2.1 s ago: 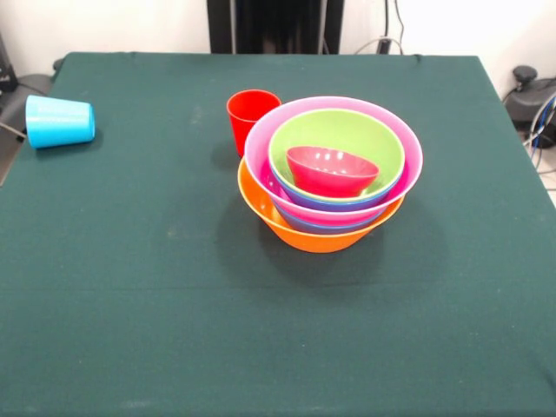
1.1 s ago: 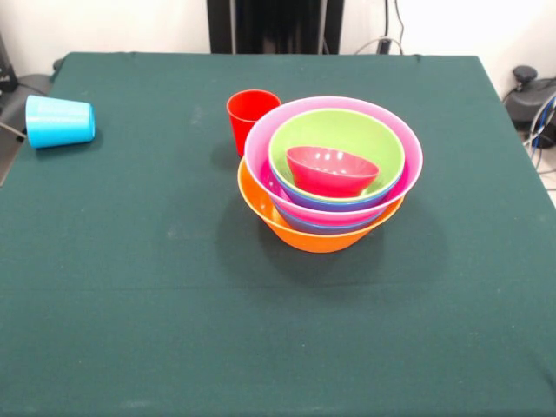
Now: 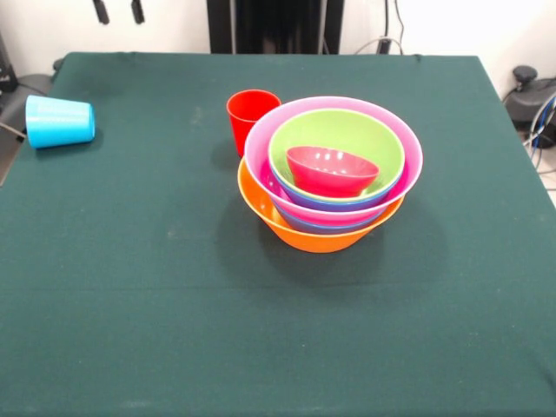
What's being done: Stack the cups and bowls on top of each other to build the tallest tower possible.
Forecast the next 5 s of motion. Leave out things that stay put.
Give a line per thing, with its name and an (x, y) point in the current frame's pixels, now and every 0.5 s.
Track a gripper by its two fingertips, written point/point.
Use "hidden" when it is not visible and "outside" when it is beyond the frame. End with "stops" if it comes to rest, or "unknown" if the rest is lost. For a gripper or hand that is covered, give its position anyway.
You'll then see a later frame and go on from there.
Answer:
gripper: (138, 27)/(112, 27) (134, 74)/(110, 75) (159, 99)/(136, 103) (194, 89)/(171, 95) (244, 80)/(221, 88) (263, 79)/(240, 86) (254, 82)/(230, 89) (259, 82)/(237, 88) (279, 83)/(257, 90) (292, 85)/(270, 94) (277, 79)/(254, 87)

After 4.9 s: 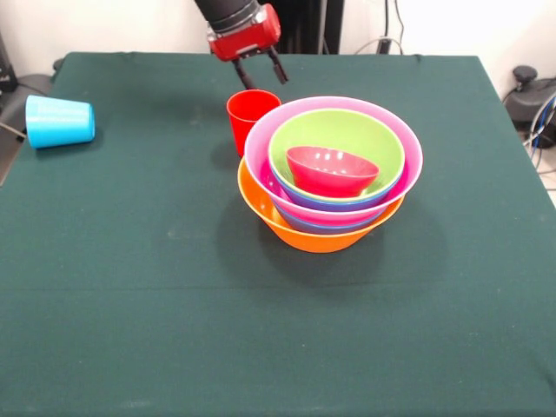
red plastic cup: (255, 124) (255, 124) (255, 124) (255, 124) (255, 124) (255, 124) (255, 124) (264, 102) (266, 102) stops
gripper: (282, 82)/(259, 90) (252, 66)/(227, 72) (238, 57)/(213, 62) (241, 68)/(216, 74) (245, 90)/(219, 95) (243, 102)/(217, 108) (250, 112)/(225, 117) (259, 122)/(235, 128) (259, 120)/(247, 123) stops

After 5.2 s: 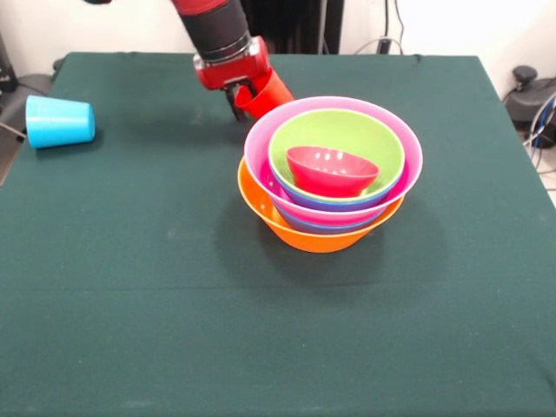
red plastic cup: (267, 96) (266, 41) (235, 5) hidden hidden (282, 4) (252, 13) (198, 20) (159, 27) (131, 38) (71, 62)
gripper: (258, 114)/(250, 116) (246, 39)/(246, 39) outside outside outside outside (231, 9)/(231, 9) (171, 18)/(171, 18) (140, 28)/(140, 28) (111, 42)/(111, 42) (45, 66)/(45, 66)

